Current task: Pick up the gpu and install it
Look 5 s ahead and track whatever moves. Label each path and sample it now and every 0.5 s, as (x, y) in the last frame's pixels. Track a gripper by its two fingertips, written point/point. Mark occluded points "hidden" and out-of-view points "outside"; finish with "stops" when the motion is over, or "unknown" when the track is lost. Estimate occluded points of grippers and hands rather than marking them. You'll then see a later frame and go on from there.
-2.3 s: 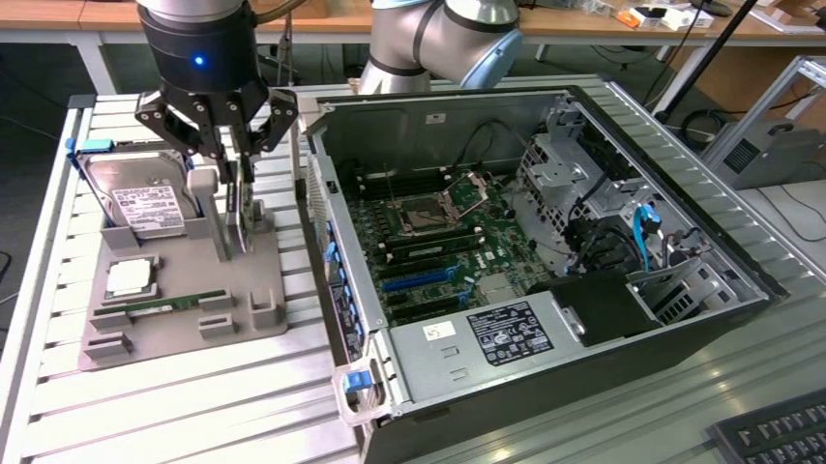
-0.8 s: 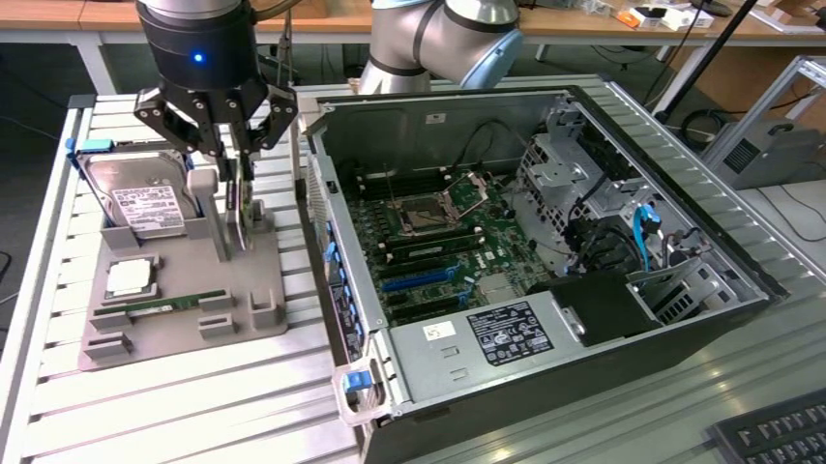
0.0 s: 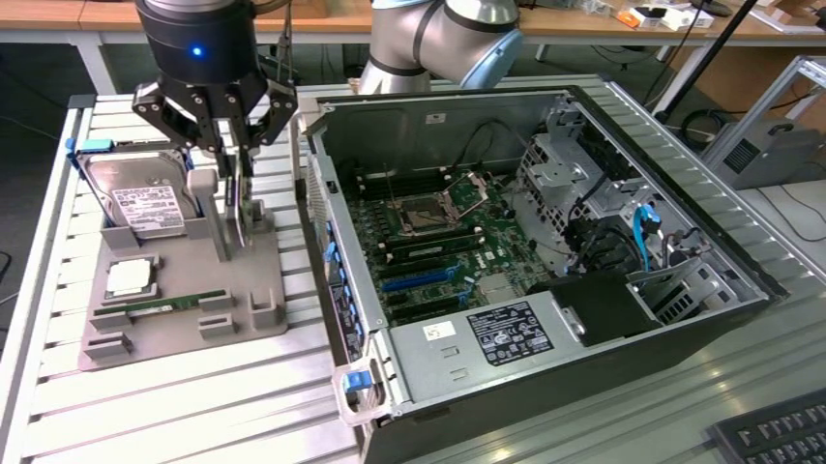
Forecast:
graphics card with metal bracket: (237, 192) (237, 189) (237, 186) (236, 184) (236, 182) (235, 180) stops
gripper: (245, 167)/(228, 168) (244, 165)/(227, 166) (244, 163)/(227, 163) (243, 159)/(226, 160) (243, 157)/(225, 158) (243, 155)/(225, 156) stops

